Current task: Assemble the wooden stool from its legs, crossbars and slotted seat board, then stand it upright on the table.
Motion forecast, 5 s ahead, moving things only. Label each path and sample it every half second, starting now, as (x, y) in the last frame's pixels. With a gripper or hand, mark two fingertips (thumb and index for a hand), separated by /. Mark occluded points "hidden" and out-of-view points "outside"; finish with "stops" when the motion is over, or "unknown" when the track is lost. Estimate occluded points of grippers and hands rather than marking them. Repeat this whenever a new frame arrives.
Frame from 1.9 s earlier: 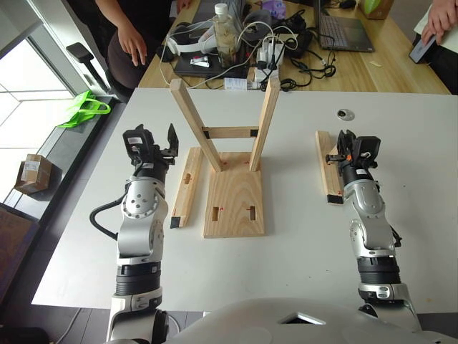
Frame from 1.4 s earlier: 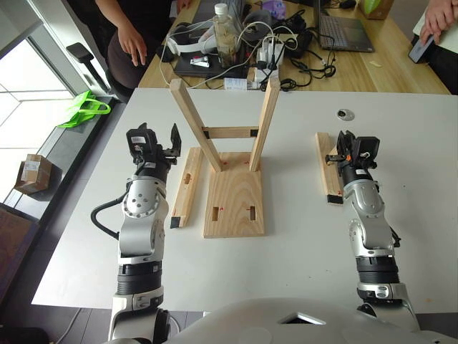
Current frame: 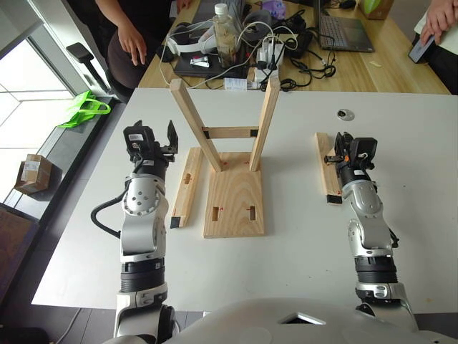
wooden leg with attached crossbar: (331, 163) (331, 163) (330, 163) (330, 162) (330, 162) (332, 161) (344, 117) (338, 85) (309, 108) (293, 130) (277, 152)
left gripper: (171, 120)/(140, 120) (171, 120)/(145, 121) (172, 121)/(144, 122) (176, 122)/(143, 123) (175, 123)/(138, 125) (165, 118)/(133, 119) (183, 56)/(157, 69) (249, 54)/(228, 68) (274, 72)/(251, 83) (275, 89)/(252, 98) (276, 106)/(254, 113)
right gripper: (339, 132)/(346, 132) (339, 132)/(346, 132) (339, 132)/(346, 132) (339, 132)/(346, 132) (339, 131)/(346, 131) (341, 130)/(348, 130) (388, 87)/(396, 86) (420, 53)/(431, 50) (387, 66)/(398, 65) (365, 84)/(375, 83) (343, 101)/(352, 101)
human hand on the left: (146, 54)/(143, 64) (146, 52)/(146, 62) (146, 52)/(146, 63) (146, 53)/(143, 64) (146, 52)/(145, 62) (147, 52)/(145, 62) (146, 48)/(147, 60) (147, 48)/(149, 59) (144, 48)/(144, 58) (140, 44)/(140, 54) (136, 41)/(136, 49)

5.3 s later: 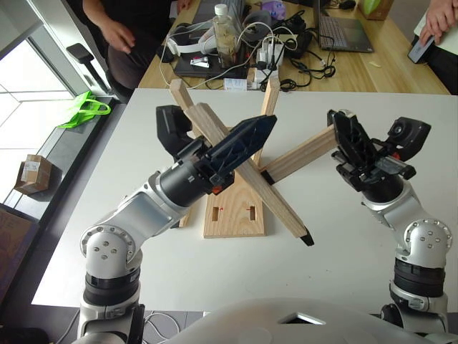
wooden leg with attached crossbar: (268, 165) (292, 132) (343, 105) (320, 166) (324, 165) (323, 161) (323, 161) (323, 161) (322, 161) stops
left gripper: (276, 116)/(255, 122) (258, 114)/(237, 121) (137, 78)/(109, 87) (171, 129)/(141, 130) (170, 123)/(137, 124) (168, 120)/(136, 121) (172, 120)/(141, 121) (178, 123)/(148, 123) (180, 125)/(148, 125) (177, 125)/(143, 126) (175, 125)/(138, 128)
right gripper: (330, 111)/(338, 112) (358, 90)/(364, 87) (393, 78)/(397, 74) (330, 133)/(337, 133) (331, 132)/(339, 132) (328, 127)/(336, 126) (328, 127)/(336, 126) (328, 127)/(336, 126) (327, 128)/(335, 126) (325, 129)/(333, 127) (323, 131)/(332, 127)
human hand on the left: (134, 39)/(133, 47) (140, 47)/(136, 57) (145, 52)/(143, 63) (147, 52)/(145, 64) (147, 52)/(145, 64) (147, 52)/(145, 64) (147, 52)/(144, 63) (148, 49)/(146, 59) (148, 48)/(148, 57) (148, 50)/(147, 60) (147, 51)/(147, 62)

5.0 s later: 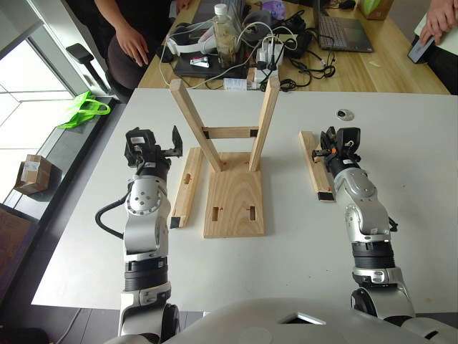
wooden leg with attached crossbar: (318, 161) (318, 161) (322, 149) (336, 95) (337, 80) (332, 87) (309, 112) (293, 135) (317, 114) (349, 104) (330, 155)
left gripper: (175, 125)/(138, 128) (163, 114)/(132, 115) (134, 62)/(100, 67) (224, 31)/(199, 47) (287, 64)/(261, 75) (306, 92)/(280, 97) (305, 95)/(279, 99) (302, 95)/(276, 101) (225, 82)/(201, 92) (114, 73)/(90, 84) (151, 116)/(121, 119)
right gripper: (323, 131)/(332, 127) (323, 131)/(332, 127) (331, 119)/(340, 115) (377, 63)/(384, 60) (417, 24)/(430, 21) (414, 30)/(427, 29) (386, 60)/(398, 60) (365, 86)/(375, 86) (380, 77)/(389, 75) (385, 81)/(390, 76) (341, 126)/(350, 123)
human hand on the right: (422, 37)/(423, 44) (422, 37)/(423, 44) (423, 36)/(424, 44) (426, 31)/(427, 39) (429, 23)/(427, 33) (426, 28)/(428, 37) (423, 34)/(425, 42) stops

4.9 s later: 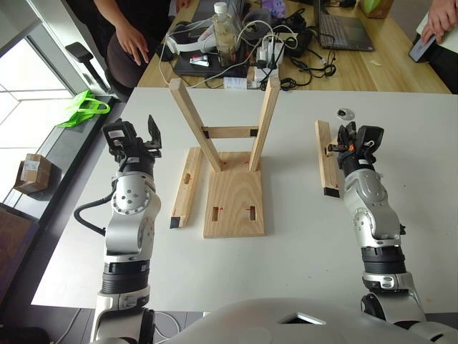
wooden leg with attached crossbar: (331, 154) (330, 158) (331, 155) (331, 154) (330, 154) (330, 155) (329, 156) (329, 156) (329, 156) (330, 153) (330, 108)
left gripper: (150, 115)/(119, 118) (154, 120)/(125, 123) (164, 122)/(136, 123) (173, 123)/(145, 124) (180, 126)/(153, 126) (181, 127)/(158, 127) (178, 127)/(160, 127) (176, 127)/(150, 128) (169, 130)/(148, 130) (161, 120)/(133, 123) (191, 45)/(170, 57)
right gripper: (341, 125)/(351, 123) (339, 128)/(347, 125) (339, 127)/(348, 124) (338, 127)/(347, 124) (338, 126)/(347, 123) (338, 126)/(347, 123) (338, 126)/(346, 123) (338, 126)/(346, 123) (338, 126)/(346, 123) (339, 124)/(347, 121) (366, 88)/(371, 85)
human hand on the right: (423, 36)/(424, 43) (423, 37)/(424, 44) (423, 35)/(424, 42) (430, 36)/(429, 45) (439, 39)/(435, 49) (435, 37)/(432, 47) (427, 34)/(426, 44) (424, 35)/(425, 44) (424, 35)/(425, 44) (425, 35)/(426, 43) (428, 31)/(427, 39)

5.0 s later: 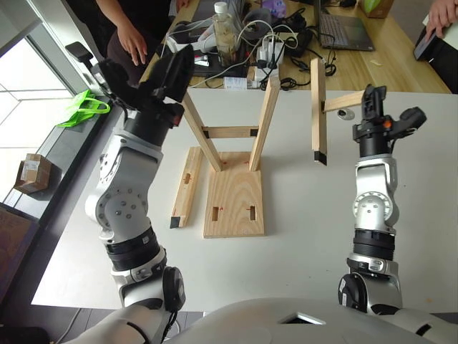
wooden leg with attached crossbar: (330, 108) (322, 83) (279, 125) (278, 137) (276, 141) (267, 142) (254, 136) (242, 131) (232, 136) (226, 146) (226, 157)
slotted seat board with two legs: (232, 172) (232, 172) (232, 172) (232, 172) (232, 172) (232, 172) (232, 172) (232, 172) (232, 169) (233, 164) (234, 161)
left gripper: (191, 45)/(170, 57) (268, 81)/(247, 90) (284, 101)/(260, 107) (273, 100)/(253, 106) (270, 101)/(250, 106) (260, 101)/(240, 106) (253, 98)/(233, 100) (246, 96)/(226, 93) (238, 106)/(218, 102) (234, 126)/(213, 119) (235, 148)/(216, 134)
right gripper: (366, 88)/(371, 85) (405, 42)/(417, 39) (362, 81)/(371, 81) (357, 91)/(367, 92) (347, 96)/(360, 99) (326, 118)/(344, 125) (295, 172)/(303, 184) (263, 226)/(261, 242) (253, 238)/(246, 254) (261, 220)/(253, 234) (275, 209)/(266, 221)

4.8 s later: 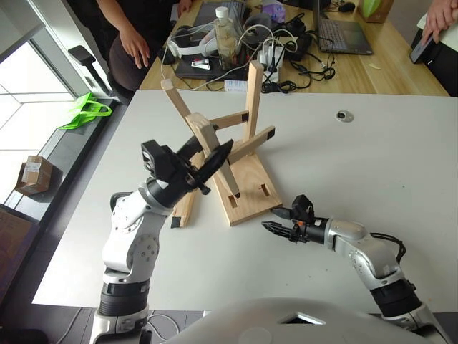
wooden leg with attached crossbar: (225, 151) (229, 166) (234, 180) (232, 182) (227, 177) (235, 186) (238, 183) (227, 178) (226, 181) (231, 188) (224, 181)
left gripper: (233, 140)/(213, 128) (238, 160)/(221, 144) (243, 180)/(229, 160) (242, 185)/(228, 164) (236, 179)/(222, 158) (246, 190)/(233, 169) (249, 188)/(235, 167) (238, 181)/(222, 162) (237, 184)/(221, 164) (242, 194)/(229, 172) (233, 184)/(220, 164)
right gripper: (270, 210)/(261, 223) (281, 207)/(273, 219) (291, 203)/(284, 216) (294, 204)/(288, 217) (291, 207)/(286, 221) (292, 211)/(287, 225) (293, 212)/(290, 227) (294, 211)/(292, 226) stops

